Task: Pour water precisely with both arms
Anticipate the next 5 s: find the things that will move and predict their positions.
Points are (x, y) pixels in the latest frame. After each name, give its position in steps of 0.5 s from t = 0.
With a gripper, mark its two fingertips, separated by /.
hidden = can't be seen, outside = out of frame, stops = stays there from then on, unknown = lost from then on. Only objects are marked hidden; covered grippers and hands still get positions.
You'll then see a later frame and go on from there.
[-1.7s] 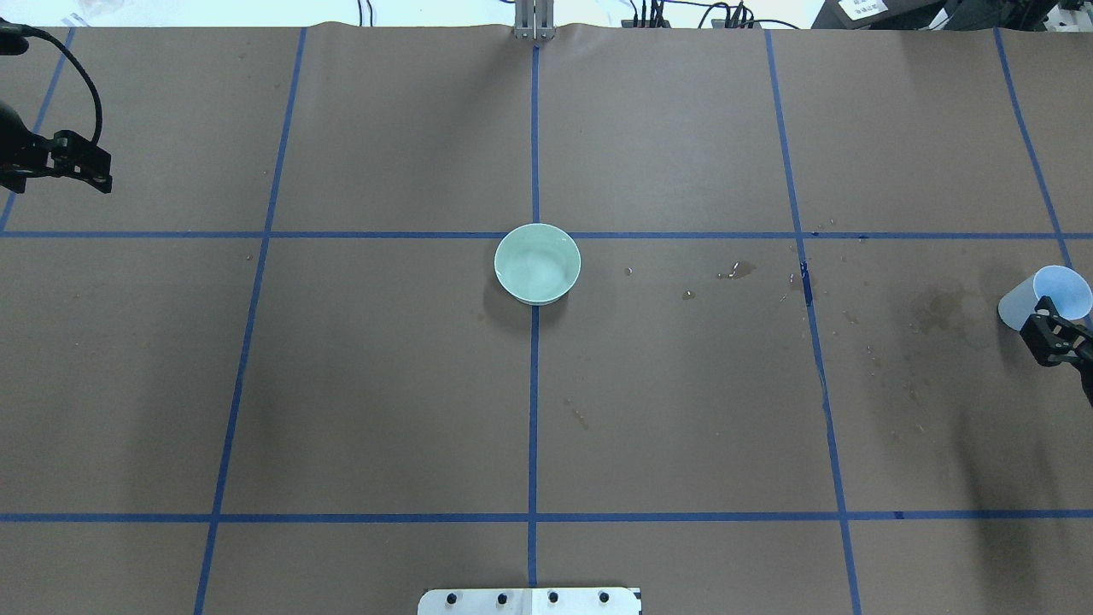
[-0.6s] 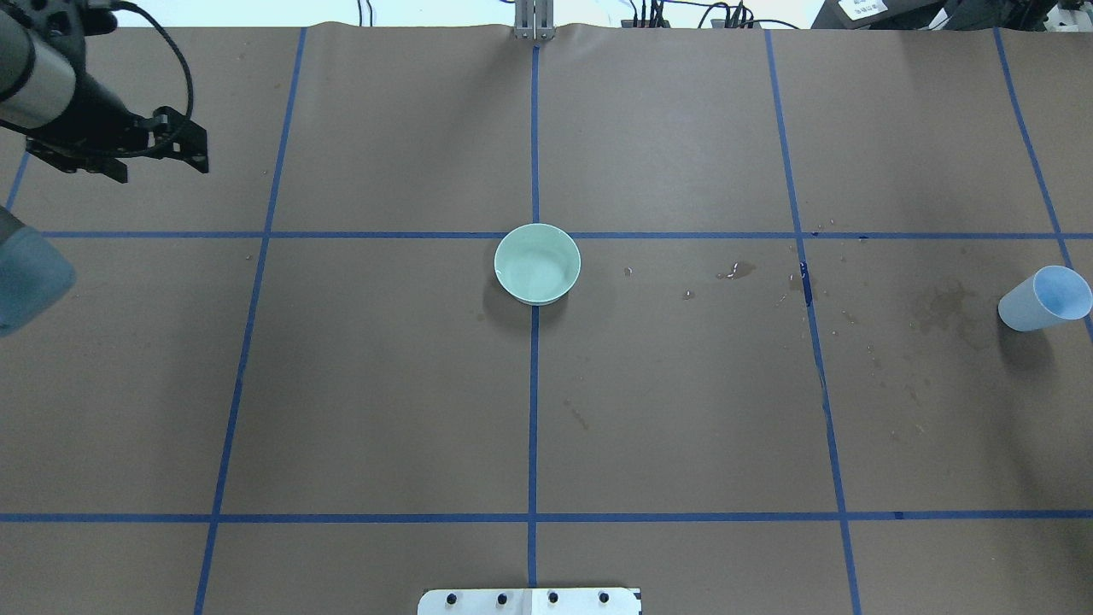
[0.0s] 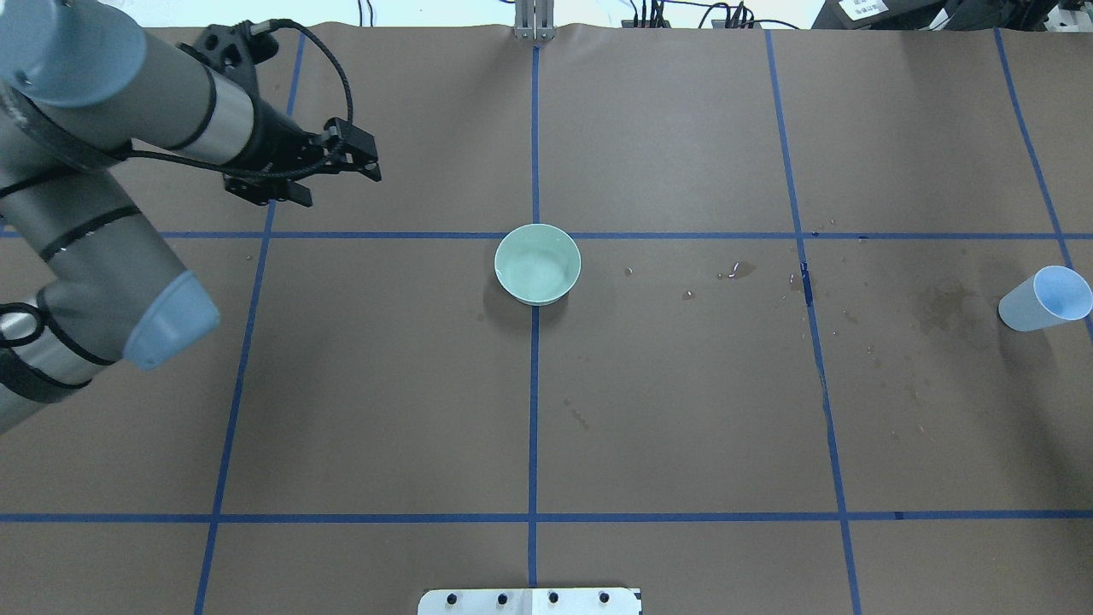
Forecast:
pale green bowl: (538, 265) (538, 265) (538, 265) (538, 265) (538, 265) (538, 265) (538, 265) (535, 259) (527, 243) (519, 227) (447, 226)
robot's left gripper: (307, 196)/(370, 175) (416, 237)/(473, 210) (464, 269)/(521, 243) (467, 273)/(521, 249) (467, 268)/(513, 248) (482, 274)/(518, 258) (491, 278)/(518, 266) (493, 278)/(514, 269) (503, 271)/(504, 271) (488, 247)/(489, 246) (430, 231)/(431, 230)

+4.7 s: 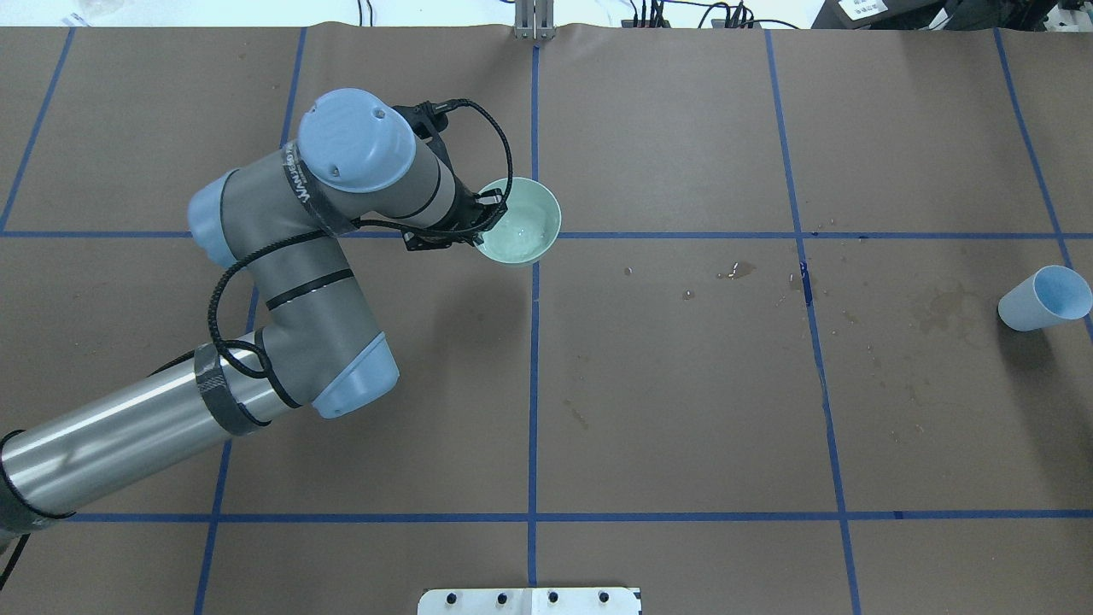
pale green bowl: (516, 220) (403, 230) (291, 240) (178, 249) (153, 269) (132, 289) (143, 303) (156, 320) (169, 336) stops
robot's left gripper: (476, 238)/(477, 238) (381, 228)/(383, 228) (240, 231)/(241, 231) (139, 254)/(140, 254) (90, 291)/(91, 291) (95, 297)/(96, 296) (105, 308)/(106, 307) (122, 326)/(123, 326) (123, 337)/(135, 335) (93, 333)/(149, 325) (7, 269)/(71, 270)

